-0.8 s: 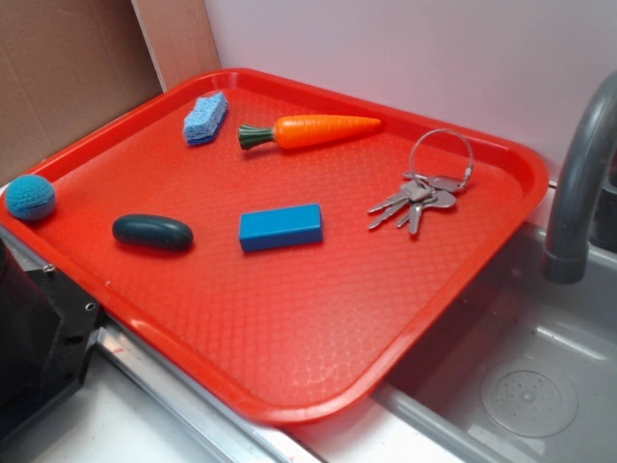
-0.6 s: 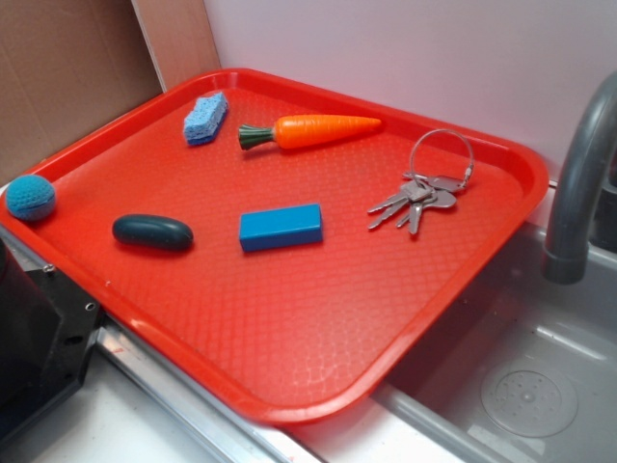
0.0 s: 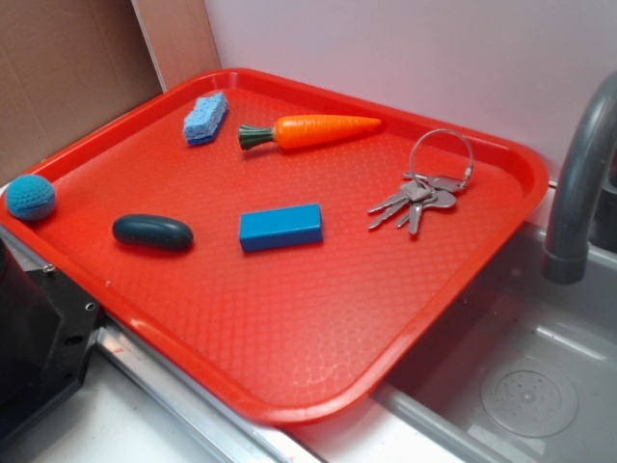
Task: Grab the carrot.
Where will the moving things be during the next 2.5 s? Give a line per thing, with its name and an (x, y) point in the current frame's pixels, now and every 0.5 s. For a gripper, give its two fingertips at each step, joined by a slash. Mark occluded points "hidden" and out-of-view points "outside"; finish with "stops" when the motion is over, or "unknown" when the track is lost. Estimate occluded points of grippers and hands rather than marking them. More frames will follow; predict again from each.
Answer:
robot's right gripper: outside (134, 11)/(192, 39) (275, 51)/(309, 88) (284, 84)/(306, 120) (277, 111)/(300, 146) (271, 128)/(290, 154)

